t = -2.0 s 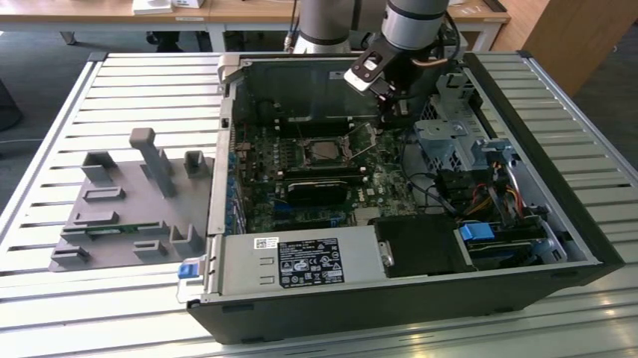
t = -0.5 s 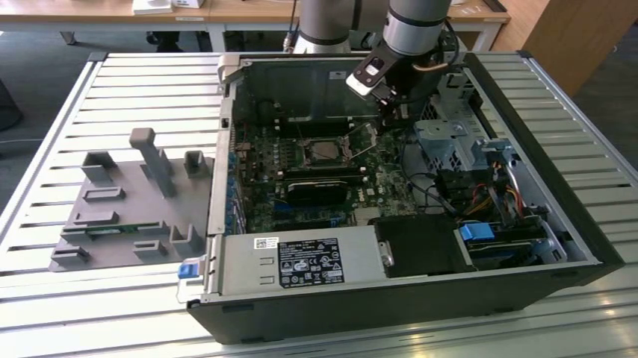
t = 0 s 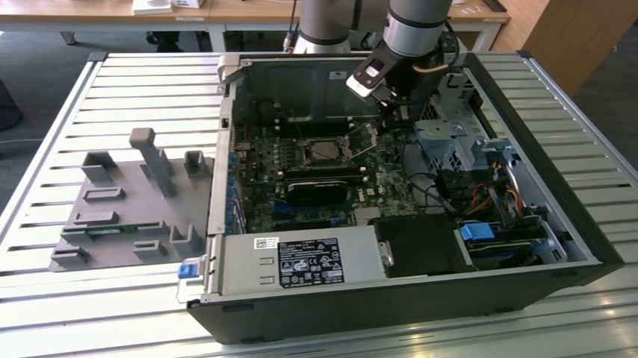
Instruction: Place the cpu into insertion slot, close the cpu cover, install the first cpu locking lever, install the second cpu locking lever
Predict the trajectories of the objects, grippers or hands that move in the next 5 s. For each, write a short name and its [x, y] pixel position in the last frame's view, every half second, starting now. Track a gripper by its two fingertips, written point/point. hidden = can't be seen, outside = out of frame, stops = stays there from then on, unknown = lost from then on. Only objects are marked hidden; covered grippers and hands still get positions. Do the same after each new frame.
metal cpu locking lever: [361, 151] [361, 151] [360, 151] [359, 150] [357, 149] [355, 149] [352, 148] [350, 148] stops
gripper: [382, 137]/[382, 137] [381, 137]/[381, 137] [377, 138]/[377, 137] [373, 138]/[373, 138] [370, 138]/[369, 138] [366, 138]/[366, 138] [363, 139]/[363, 139] [360, 139]/[360, 139] [357, 140]/[357, 139] [354, 140]/[354, 140] [351, 141]/[351, 141]

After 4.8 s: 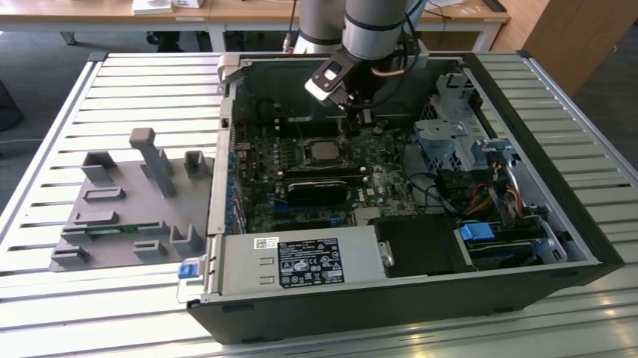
gripper: [352, 141]/[352, 140] [349, 141]/[349, 141] [348, 142]/[348, 142] [345, 142]/[345, 142] [341, 143]/[341, 142] [337, 143]/[337, 143] [334, 143]/[334, 143] stops

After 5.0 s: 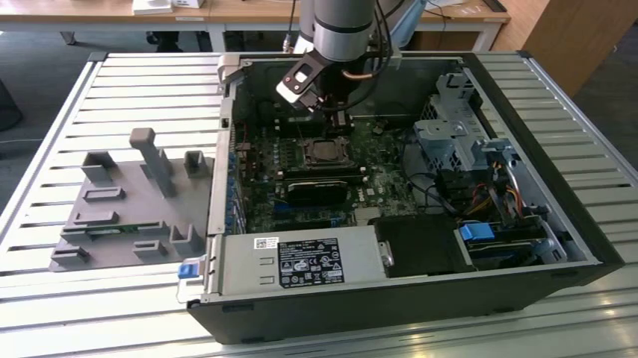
gripper: [331, 143]/[331, 143] [331, 141]/[331, 141] [331, 139]/[331, 139] [332, 135]/[332, 135] [332, 130]/[332, 130] stops

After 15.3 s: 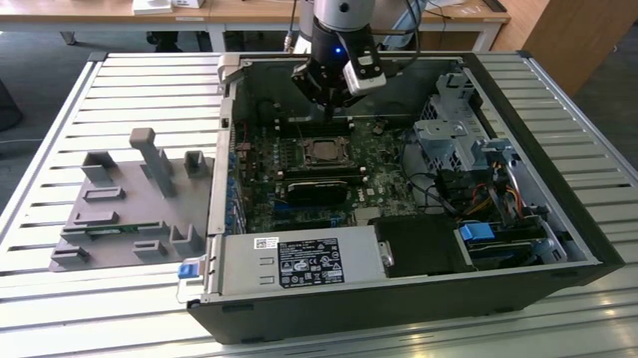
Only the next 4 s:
gripper: [328, 127]/[328, 127] [328, 127]/[328, 127] [328, 127]/[328, 127] [328, 127]/[328, 127] [327, 128]/[326, 128] [321, 128]/[321, 128] [316, 129]/[316, 129] [312, 130]/[312, 130] [310, 130]/[309, 130]

